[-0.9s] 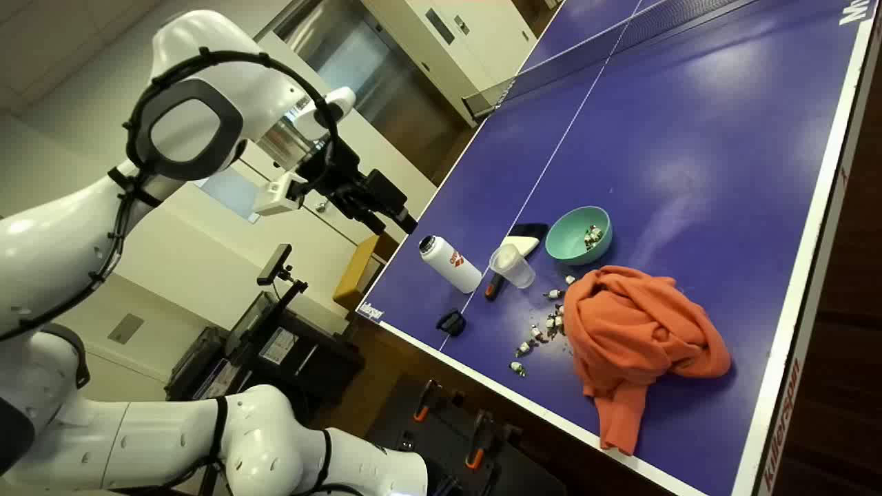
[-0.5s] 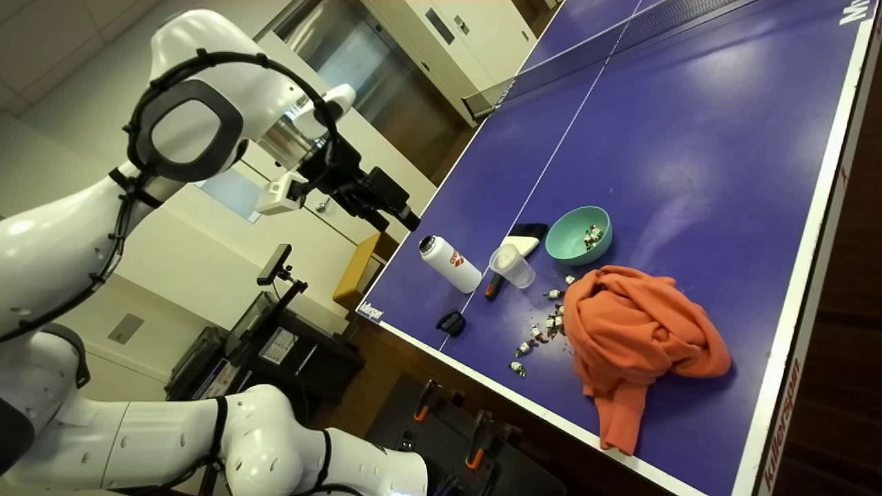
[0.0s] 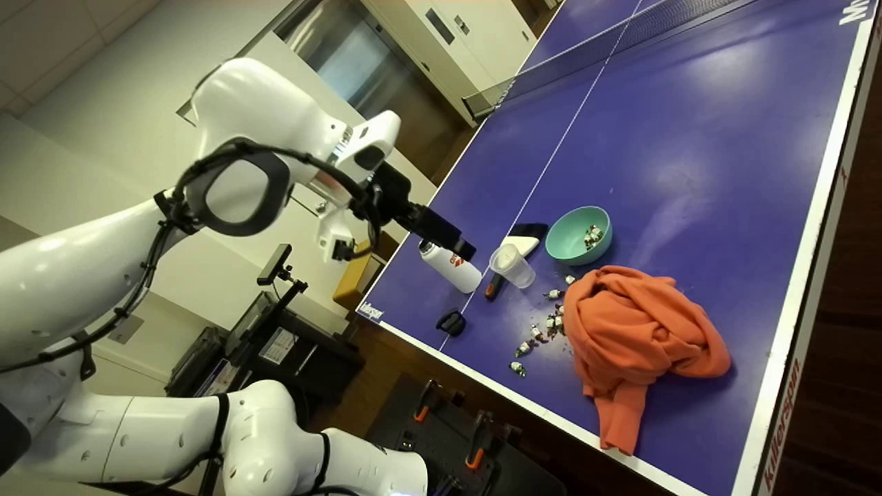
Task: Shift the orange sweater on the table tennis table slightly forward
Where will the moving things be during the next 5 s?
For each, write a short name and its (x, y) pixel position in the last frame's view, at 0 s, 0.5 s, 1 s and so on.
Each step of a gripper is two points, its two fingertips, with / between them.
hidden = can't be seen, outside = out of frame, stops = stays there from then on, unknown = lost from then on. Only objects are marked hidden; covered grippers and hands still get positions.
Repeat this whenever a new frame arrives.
orange sweater: (638, 339) (638, 339) (638, 339) (638, 339) (641, 339) (644, 339) (648, 338) (670, 315) (693, 277) (702, 271) (723, 262)
gripper: (472, 252)/(445, 241) (552, 319)/(521, 288) (554, 319)/(524, 288) (568, 328)/(547, 290) (589, 358)/(575, 318) (605, 353)/(599, 332) (609, 342)/(606, 333) (636, 277)/(633, 269) (645, 214)/(641, 206) (651, 214)/(647, 205) (700, 194)/(697, 186)

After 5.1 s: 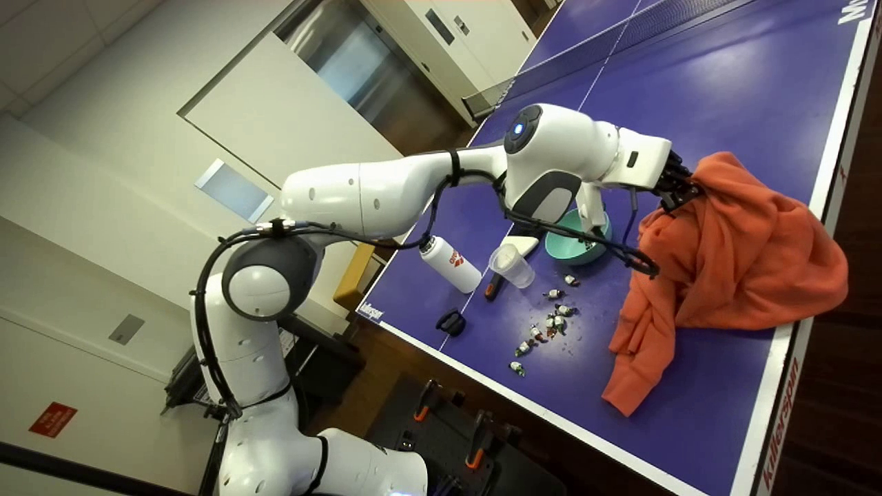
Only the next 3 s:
orange sweater: (726, 260) (751, 199) (729, 169) (723, 175) (715, 187) (721, 201) (721, 201)
gripper: (704, 190)/(700, 182) (710, 133)/(705, 125) (673, 109)/(669, 102) (670, 120)/(667, 113) (643, 144)/(641, 138) (640, 151)/(633, 130) (636, 146)/(624, 113)

